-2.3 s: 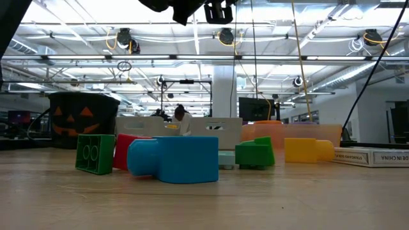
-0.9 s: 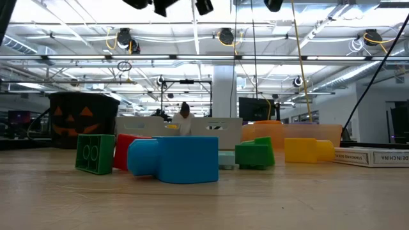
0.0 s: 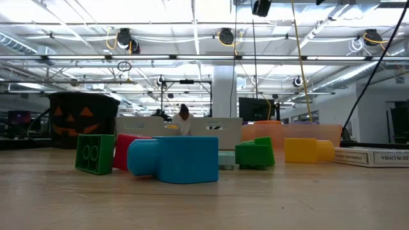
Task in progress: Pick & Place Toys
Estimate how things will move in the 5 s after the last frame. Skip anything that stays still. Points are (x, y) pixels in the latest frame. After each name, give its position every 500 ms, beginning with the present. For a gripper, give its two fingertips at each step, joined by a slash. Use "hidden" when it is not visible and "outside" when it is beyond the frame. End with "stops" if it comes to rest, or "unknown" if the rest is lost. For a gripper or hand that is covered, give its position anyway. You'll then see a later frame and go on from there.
robot's left gripper: outside outside outside outside (206, 0)/outside outside outside (188, 0)/outside (162, 38)/(167, 34) (157, 89)/(163, 86) (150, 111)/(157, 109)
robot's right gripper: outside outside outside outside outside outside outside outside/(219, 4) outside/(218, 6) outside/(215, 3) (215, 10)/(214, 27)

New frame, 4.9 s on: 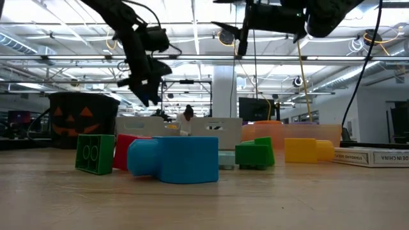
robot's left gripper: (151, 106)/(157, 104) (152, 126)/(158, 124) (156, 131)/(163, 129) (156, 131)/(163, 129) (156, 136)/(163, 135) (151, 143)/(159, 142) (153, 137)/(162, 135) (160, 92)/(168, 88) (159, 2)/outside outside outside
robot's right gripper: (216, 5)/(214, 22) (218, 16)/(217, 33) (221, 20)/(219, 36) (222, 22)/(220, 38) (222, 22)/(220, 38) (222, 21)/(220, 37) (222, 21)/(220, 37) (222, 21)/(220, 37) (222, 21)/(220, 37) (222, 24)/(221, 40) (220, 24)/(220, 40)

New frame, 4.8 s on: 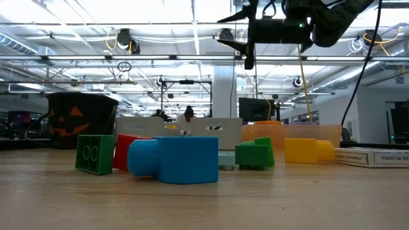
robot's left gripper: outside outside (131, 17)/outside (140, 13)/outside outside outside outside outside outside outside outside
robot's right gripper: (220, 24)/(220, 40) (219, 23)/(219, 39) outside/(215, 14) outside outside/(283, 17) (305, 94)/(307, 104) (287, 99)/(289, 107) (295, 113)/(299, 127) (299, 119)/(300, 131) (299, 122)/(299, 130) (302, 132)/(302, 139)

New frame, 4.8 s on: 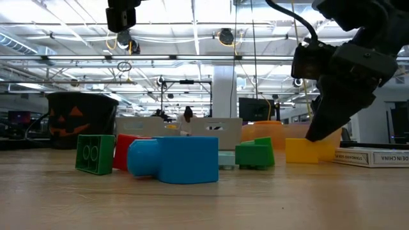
yellow toy block: (309, 151) (308, 151) (307, 150) (305, 147) (277, 78) (237, 23) (227, 15) (225, 16) (224, 17) (222, 14) (218, 20)
robot's left gripper: outside outside outside outside outside (189, 20)/outside (211, 21)/outside (211, 28)/(215, 6) (209, 32)/(214, 10) (207, 38)/(213, 16) (208, 36)/(212, 18)
robot's right gripper: (303, 130)/(302, 138) (295, 132)/(296, 138) (298, 135)/(298, 139) (297, 134)/(297, 137) (269, 61)/(269, 72) (233, 5)/(234, 15) (227, 11)/(228, 21) (227, 14)/(228, 23) (224, 10)/(225, 19) (223, 5)/(224, 15) (220, 9)/(222, 19)

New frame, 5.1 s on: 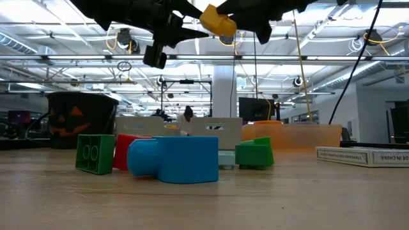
yellow toy block: (217, 21) (217, 15) (216, 9) (217, 2) hidden hidden hidden hidden hidden hidden hidden
robot's left gripper: (208, 34)/(212, 20) (208, 27)/(208, 26) (210, 14)/(211, 13) (211, 7)/(211, 7) outside outside outside outside stops
robot's right gripper: (218, 13)/(220, 22) (214, 15)/(216, 25) (211, 5)/(215, 25) outside/(223, 5) outside outside outside outside outside outside outside

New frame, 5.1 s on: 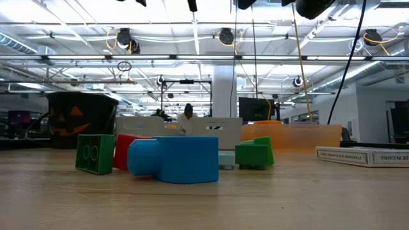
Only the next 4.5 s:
robot's left gripper: outside outside outside outside outside outside outside (222, 17)/outside (225, 12)/outside (233, 8)/outside
robot's right gripper: outside outside outside outside outside outside/(228, 3) (226, 22)/(226, 26) (223, 30)/(224, 32) (224, 33)/(224, 35) (220, 17)/(220, 23)

